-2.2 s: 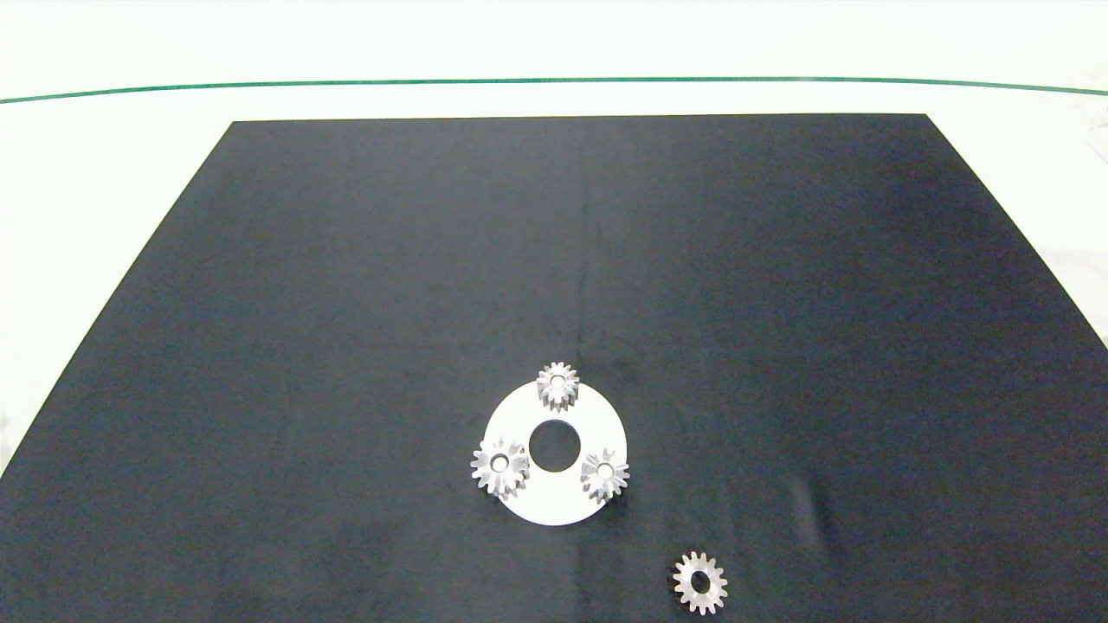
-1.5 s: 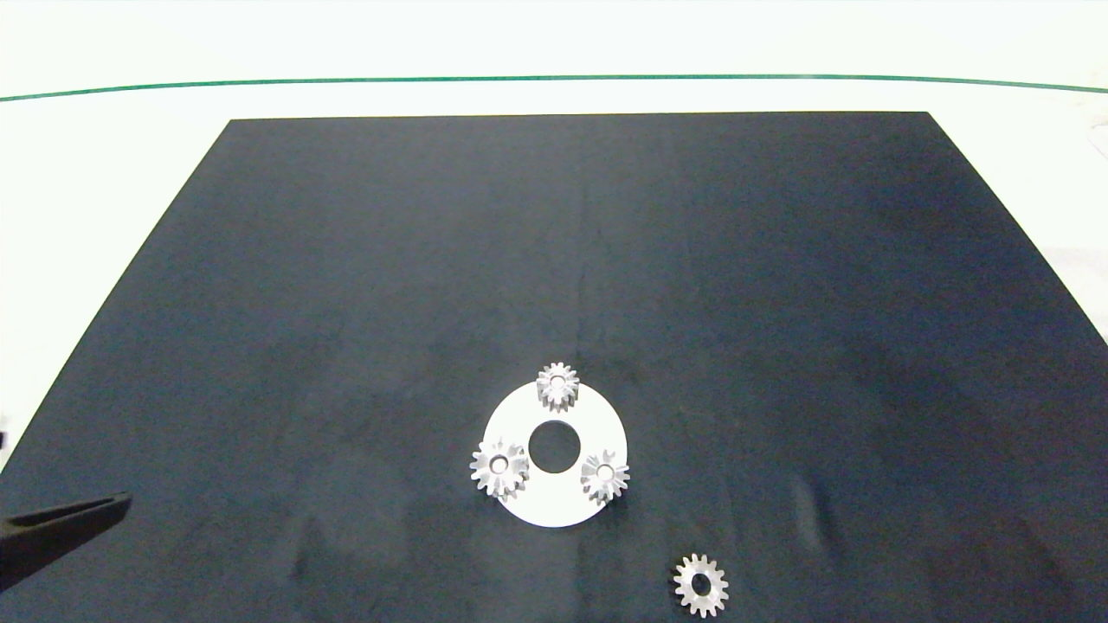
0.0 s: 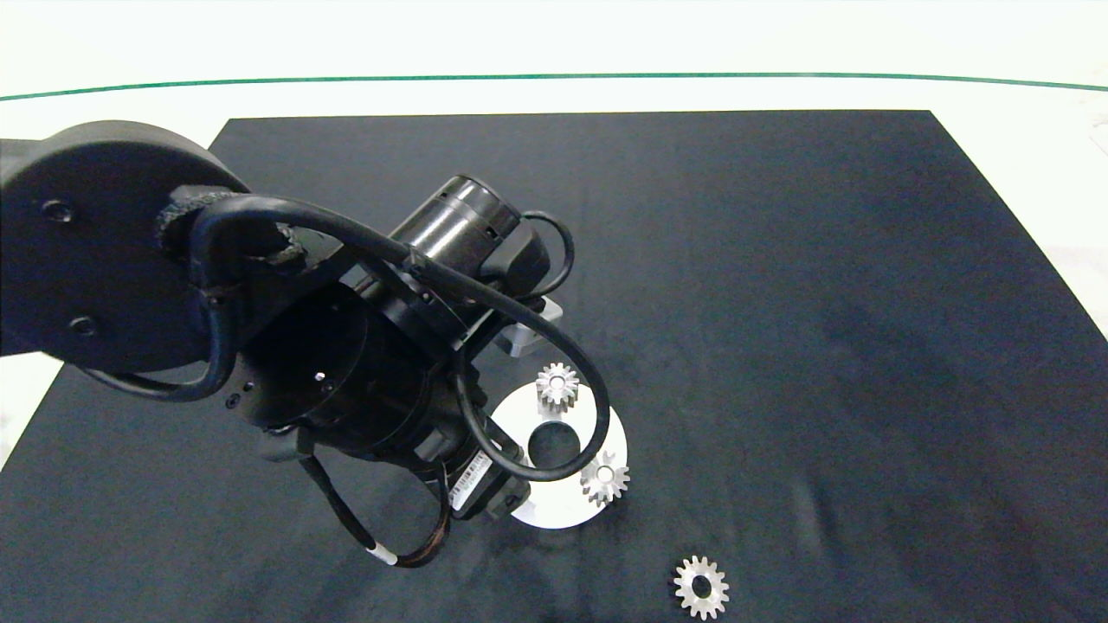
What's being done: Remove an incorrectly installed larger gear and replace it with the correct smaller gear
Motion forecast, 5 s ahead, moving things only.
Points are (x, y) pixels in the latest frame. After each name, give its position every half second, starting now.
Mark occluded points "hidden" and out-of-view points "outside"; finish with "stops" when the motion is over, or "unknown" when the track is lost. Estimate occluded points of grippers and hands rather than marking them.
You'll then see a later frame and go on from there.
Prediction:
robot's left gripper: (470, 442) (490, 454) (498, 455) (501, 455) (503, 459) (501, 458) (501, 458) (497, 463) stops

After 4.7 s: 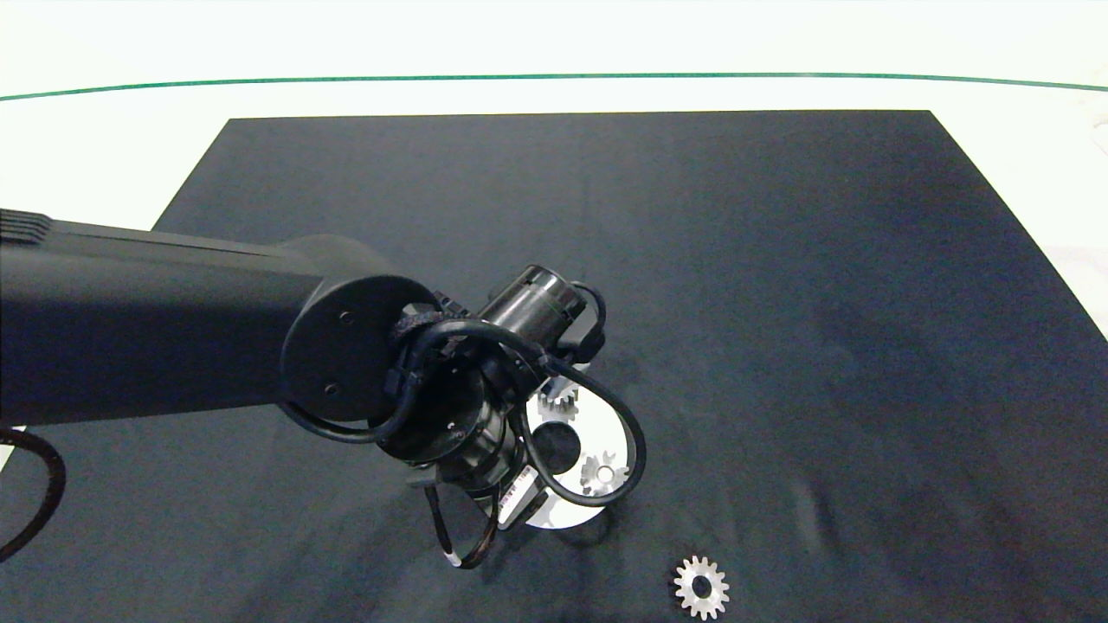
robot's left gripper: (492, 461) (489, 464) (489, 464) (488, 460) (488, 463) (485, 460) (482, 455) (475, 451) (460, 440) (444, 413) (479, 417)

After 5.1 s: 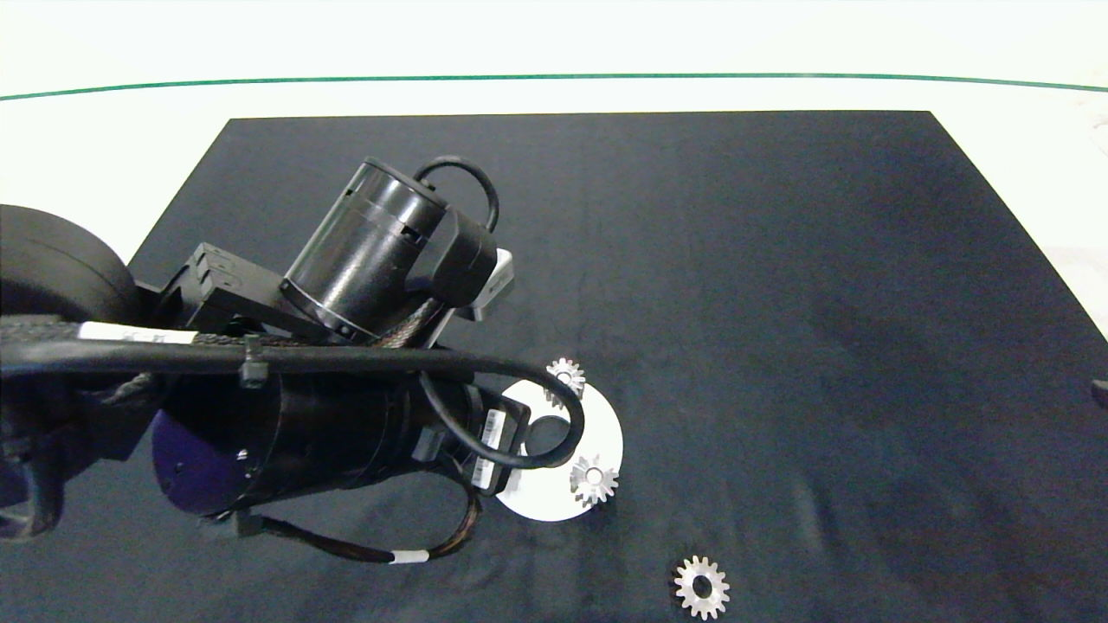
robot's left gripper: (488, 410) (522, 422) (523, 403) (503, 412) (489, 412) (480, 423) (485, 436) (487, 436) (487, 437) (485, 437) (482, 450)

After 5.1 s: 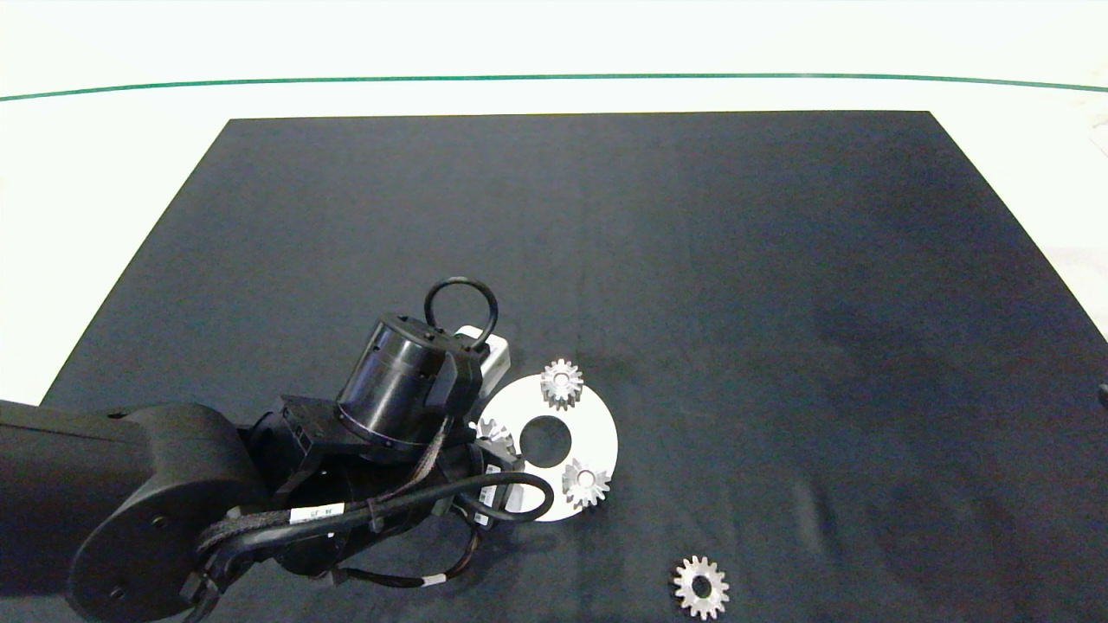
robot's left gripper: (483, 452) (484, 454) (486, 457) (486, 452) (484, 446) (483, 444) (482, 438) (478, 427) (456, 387) (453, 370) (483, 374)

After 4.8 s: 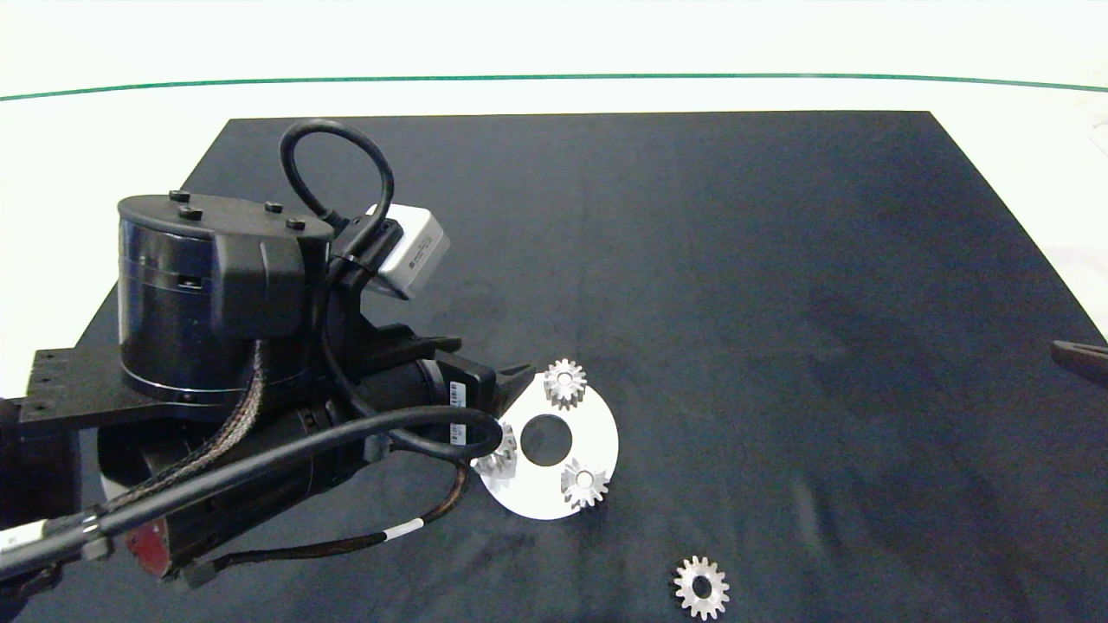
robot's left gripper: (478, 362) (500, 396) (497, 392) (479, 403) (482, 419) (481, 431) (478, 437) stops

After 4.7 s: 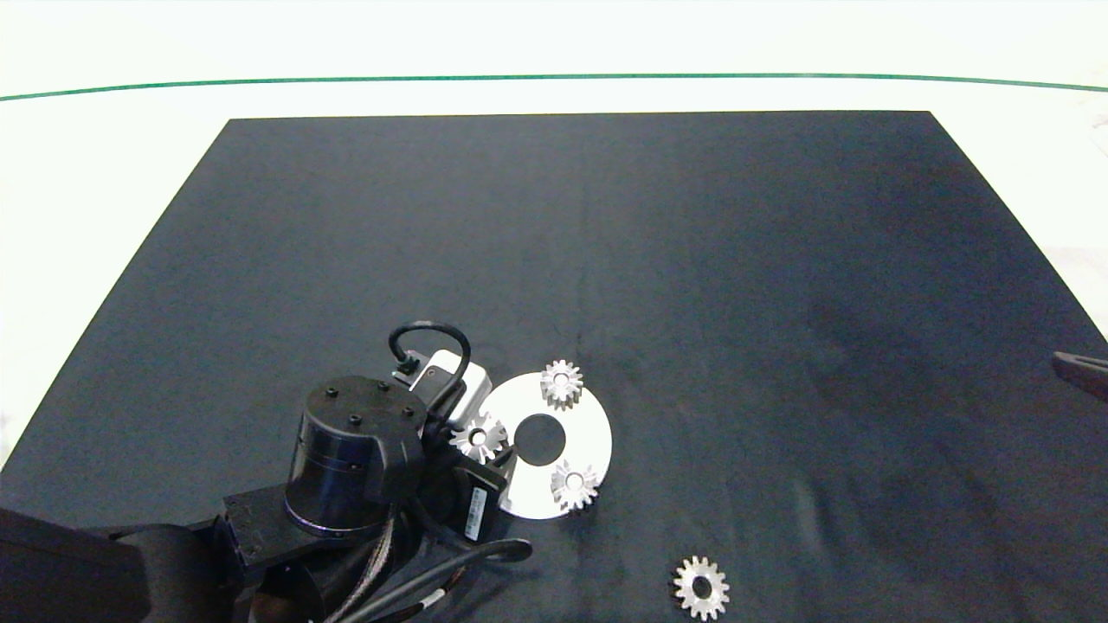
large silver gear: (480, 440) (459, 428) (439, 417) (414, 401) (371, 366) (370, 371) (376, 381) stops
robot's left gripper: (478, 447) (475, 439) (465, 420) (402, 418) (364, 370) (378, 382) (375, 365) (311, 328) (251, 289) (198, 261) (174, 247)
robot's right gripper: outside outside outside outside outside outside (1065, 401) (825, 462) (777, 531) (776, 585) (784, 596)

